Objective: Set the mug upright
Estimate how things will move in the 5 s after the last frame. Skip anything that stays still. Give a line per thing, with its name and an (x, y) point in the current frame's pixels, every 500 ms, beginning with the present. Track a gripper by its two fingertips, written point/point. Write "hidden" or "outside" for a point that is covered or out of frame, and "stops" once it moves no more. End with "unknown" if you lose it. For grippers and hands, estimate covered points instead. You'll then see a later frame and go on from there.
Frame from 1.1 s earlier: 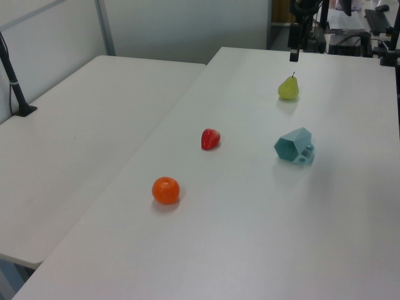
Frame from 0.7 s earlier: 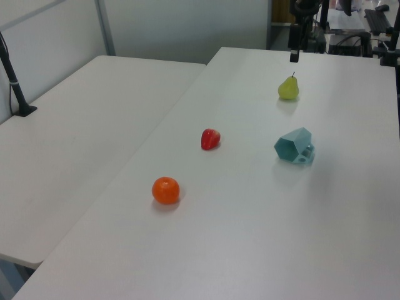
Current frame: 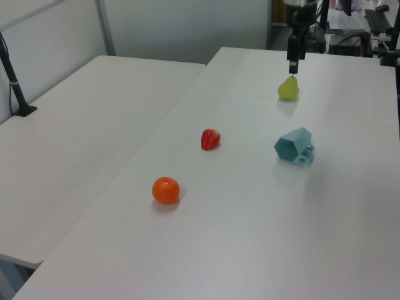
teal hexagonal mug: (294, 146) (294, 146) (294, 146) (294, 146) (297, 145) (297, 145) (298, 142) (298, 136) (294, 131) (288, 124) (277, 141)
gripper: (302, 59)/(294, 71) (296, 85)/(287, 106) (293, 113)/(285, 139) (295, 121)/(289, 147) (302, 118)/(298, 145) (302, 125)/(300, 145) (302, 128)/(301, 132) (301, 127)/(301, 130) (299, 117)/(298, 120) (293, 113)/(292, 115) (275, 130)/(275, 132)

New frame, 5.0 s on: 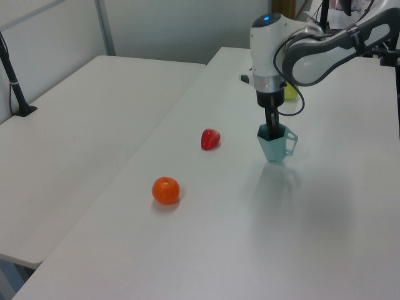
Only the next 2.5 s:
teal hexagonal mug: (276, 142) (270, 148) (269, 153) stops
gripper: (274, 132)/(274, 134) (266, 143)/(266, 145) (263, 148)/(264, 150) (262, 131)/(265, 143) (281, 84)/(280, 96) (297, 52)/(287, 64)

